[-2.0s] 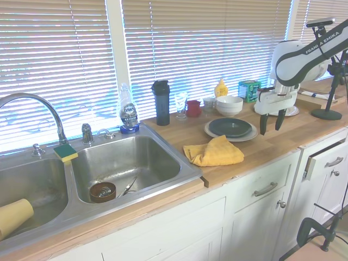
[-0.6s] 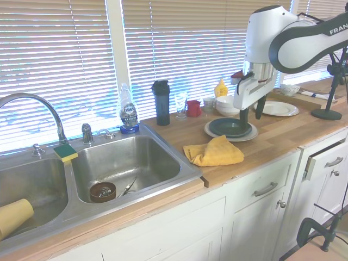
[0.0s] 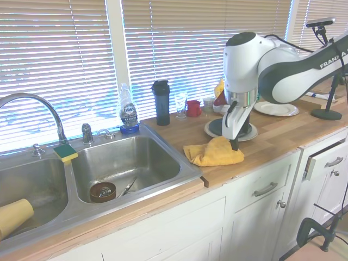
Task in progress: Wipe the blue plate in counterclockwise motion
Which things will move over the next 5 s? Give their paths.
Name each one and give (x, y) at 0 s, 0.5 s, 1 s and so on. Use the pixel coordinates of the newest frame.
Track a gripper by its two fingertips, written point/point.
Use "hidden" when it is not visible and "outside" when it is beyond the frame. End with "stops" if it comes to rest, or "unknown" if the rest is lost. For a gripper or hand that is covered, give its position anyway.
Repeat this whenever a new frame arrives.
yellow cloth: (214, 153) (214, 153) (214, 153) (213, 149) (212, 146) (212, 145) (212, 144) (218, 141) (229, 132) (238, 116) (236, 117)
gripper: (244, 132)/(235, 148) (237, 143)/(231, 161) (229, 147)/(224, 165) (223, 142)/(216, 159) (220, 139)/(213, 156) (218, 145)/(213, 156) (217, 148)/(214, 153) (223, 147)/(222, 148) (238, 124)/(237, 125) (248, 105)/(247, 105) (244, 110)/(244, 110)

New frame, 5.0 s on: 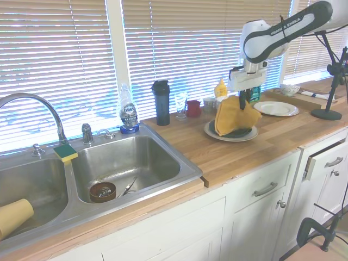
yellow cloth: (237, 116) (234, 121) (232, 123) (228, 122) (223, 123) (225, 126) (233, 124) (232, 123) (222, 124) (225, 129) (230, 125)
gripper: (245, 109)/(244, 109) (242, 120)/(241, 120) (239, 128)/(238, 128) (235, 125)/(234, 125) (223, 127)/(222, 127) (232, 130)/(231, 131) (245, 129)/(244, 129) (237, 125)/(237, 126) (225, 125)/(224, 126) (232, 130)/(231, 131) (246, 129)/(245, 129)

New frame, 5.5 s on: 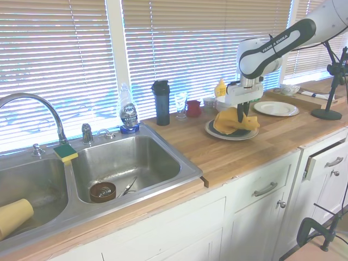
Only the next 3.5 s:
yellow cloth: (234, 121) (222, 109) (205, 100) (184, 107) (181, 120) (180, 128) (183, 132) (187, 132)
gripper: (242, 121)/(241, 121) (231, 101)/(230, 101) (213, 91)/(212, 91) (192, 96)/(192, 97) (188, 111)/(187, 111) (186, 125)/(185, 125) (184, 134)/(183, 134) (191, 134)/(190, 135)

